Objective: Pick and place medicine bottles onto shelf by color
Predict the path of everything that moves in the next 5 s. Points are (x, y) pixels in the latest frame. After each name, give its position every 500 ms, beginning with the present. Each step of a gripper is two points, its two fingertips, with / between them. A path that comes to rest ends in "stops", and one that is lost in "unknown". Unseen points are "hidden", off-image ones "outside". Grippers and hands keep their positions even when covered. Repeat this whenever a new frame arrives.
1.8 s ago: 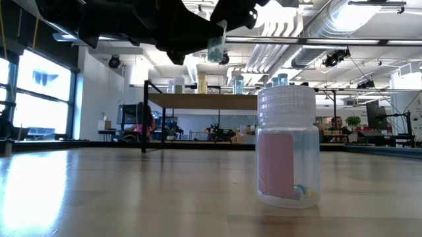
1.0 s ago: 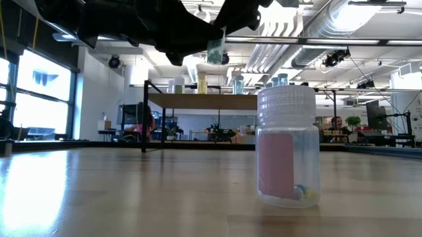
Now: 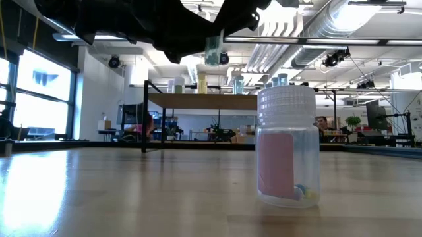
green-labelled medicine bottle: (214, 45) (221, 41) (235, 27) (253, 10) (254, 50) (249, 69) (242, 83) stops
robot's left gripper: (222, 42)/(222, 32) (219, 42)/(221, 33) (206, 40)/(207, 31) (204, 32)/(203, 21) stops
robot's right gripper: (216, 32)/(217, 38) (223, 27)/(223, 33) (236, 15)/(237, 20) (253, 0)/(256, 4) (253, 39)/(257, 42) (242, 69)/(246, 71) (241, 75)/(244, 76) stops

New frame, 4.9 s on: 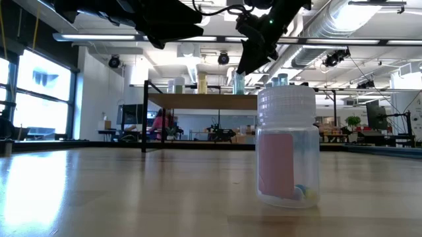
robot's left gripper: (204, 32)/(203, 22) (204, 32)/(203, 22) (204, 32)/(203, 22) (202, 39)/(200, 30) (179, 50)/(175, 40) (148, 58)/(137, 48) (147, 63)/(138, 55) stops
robot's right gripper: (238, 73)/(243, 75) (238, 83)/(244, 84) (241, 84)/(247, 85) (243, 72)/(248, 74) (254, 49)/(258, 52) (298, 64)/(294, 70) (319, 100)/(309, 106) (342, 90)/(315, 104) (344, 68)/(311, 86) (347, 102)/(306, 116) (344, 143)/(301, 151)

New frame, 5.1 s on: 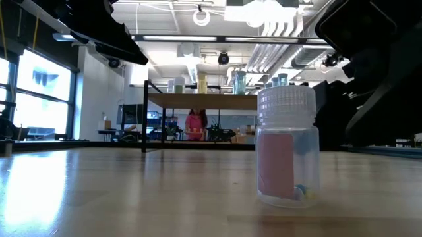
pink-labelled medicine bottle: (288, 147) (289, 147) (288, 146) (248, 86) (193, 81) (174, 76) (167, 67) (166, 64) (166, 64) (166, 67) (177, 62)
robot's left gripper: (147, 62)/(139, 53) (147, 62)/(139, 53) (147, 62)/(139, 53) (148, 61)/(140, 52) (167, 42)/(159, 29) (174, 53)/(165, 39) (173, 59)/(164, 47) (175, 60)/(168, 49) (173, 58)/(169, 50) (173, 61)/(168, 54) (179, 56)/(178, 51)
robot's right gripper: (347, 144)/(299, 153) (323, 165)/(265, 169) (313, 177)/(265, 179) (275, 123)/(248, 136) (186, 82)/(186, 94) (168, 77)/(170, 86) (165, 74)/(168, 83) (164, 71)/(167, 80) (164, 70)/(167, 81) (170, 75)/(173, 87) (208, 29)/(208, 43)

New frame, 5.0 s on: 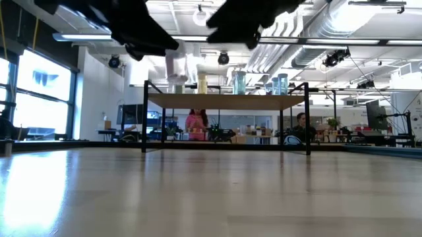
pink-labelled medicine bottle: (177, 62) (173, 47) (172, 57) (172, 81) stops
robot's left gripper: (179, 56)/(178, 51) (172, 42)/(175, 38) (172, 54)/(175, 51) (171, 75)/(175, 75) (168, 80)/(173, 78) (167, 81)/(174, 79) (168, 78)/(177, 75) (169, 45)/(179, 40) (176, 43)/(186, 39) (189, 51)/(190, 50) (189, 63)/(189, 63)
robot's right gripper: (208, 29)/(208, 43) outside/(234, 10) (241, 1)/(238, 16) (242, 4)/(240, 18) (242, 4)/(240, 18) (243, 5)/(240, 19) (243, 5)/(240, 19) (243, 5)/(240, 19) (243, 6)/(241, 20) (245, 9)/(243, 23) (246, 10)/(243, 23)

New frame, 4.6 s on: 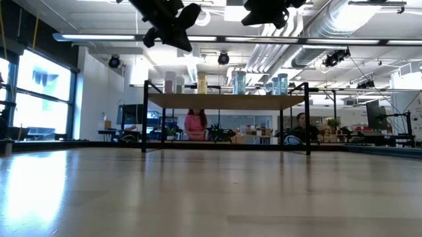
robot's left gripper: (189, 50)/(190, 50) (190, 66)/(190, 66) (189, 64)/(189, 64) (188, 73)/(188, 73) (187, 80)/(187, 80) (183, 81)/(183, 81) (182, 81)/(182, 81) (180, 79)/(180, 79) (170, 38)/(170, 38) (154, 43)/(154, 43) (129, 54)/(129, 54)
robot's right gripper: (245, 9)/(243, 23) (246, 10)/(243, 23) (246, 10)/(243, 24) (248, 13)/(245, 26) (248, 13)/(245, 26) (248, 13)/(245, 26) (248, 13)/(245, 26) (248, 13)/(245, 26) outside outside (317, 23)/(306, 34)

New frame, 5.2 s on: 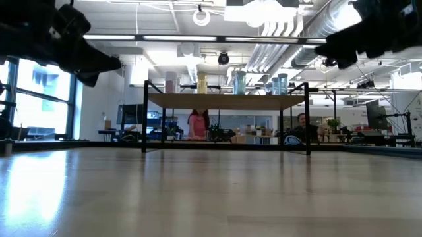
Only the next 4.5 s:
robot's left gripper: (121, 65)/(121, 65) (119, 69)/(119, 69) (117, 57)/(117, 57) (113, 58)/(113, 58) stops
robot's right gripper: (324, 39)/(313, 49) (327, 49)/(320, 59) (326, 63)/(322, 71) (323, 69)/(320, 75) stops

